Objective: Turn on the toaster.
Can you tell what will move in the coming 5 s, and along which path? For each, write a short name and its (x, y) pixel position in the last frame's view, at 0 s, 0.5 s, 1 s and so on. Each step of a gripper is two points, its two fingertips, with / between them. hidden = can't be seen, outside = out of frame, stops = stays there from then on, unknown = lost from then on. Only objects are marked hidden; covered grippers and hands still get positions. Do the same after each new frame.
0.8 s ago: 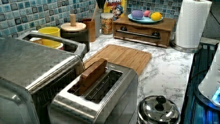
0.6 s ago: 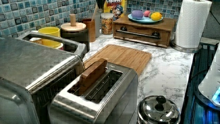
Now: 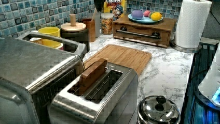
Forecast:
brown toy bread slice: (93, 78) (93, 78) (93, 78) (93, 78) (93, 78) (93, 78) (93, 78) (93, 78) (93, 79) (93, 83) (93, 87)
black robot gripper: (100, 12)/(98, 11) (102, 20)/(100, 20) (108, 22)/(106, 22) (111, 29)/(109, 29) (117, 45)/(115, 44) (126, 55)/(124, 54) (126, 58)/(124, 58) (124, 60)/(122, 60) (123, 65)/(121, 64) (122, 72)/(120, 71) (121, 76)/(120, 76)

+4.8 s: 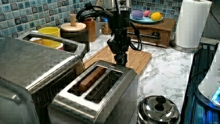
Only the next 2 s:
brown toy bread slice: (93, 86) (92, 89) (91, 91) stops
black robot gripper: (122, 75)/(120, 74) (120, 79)/(119, 78) (119, 81)/(118, 80) stops

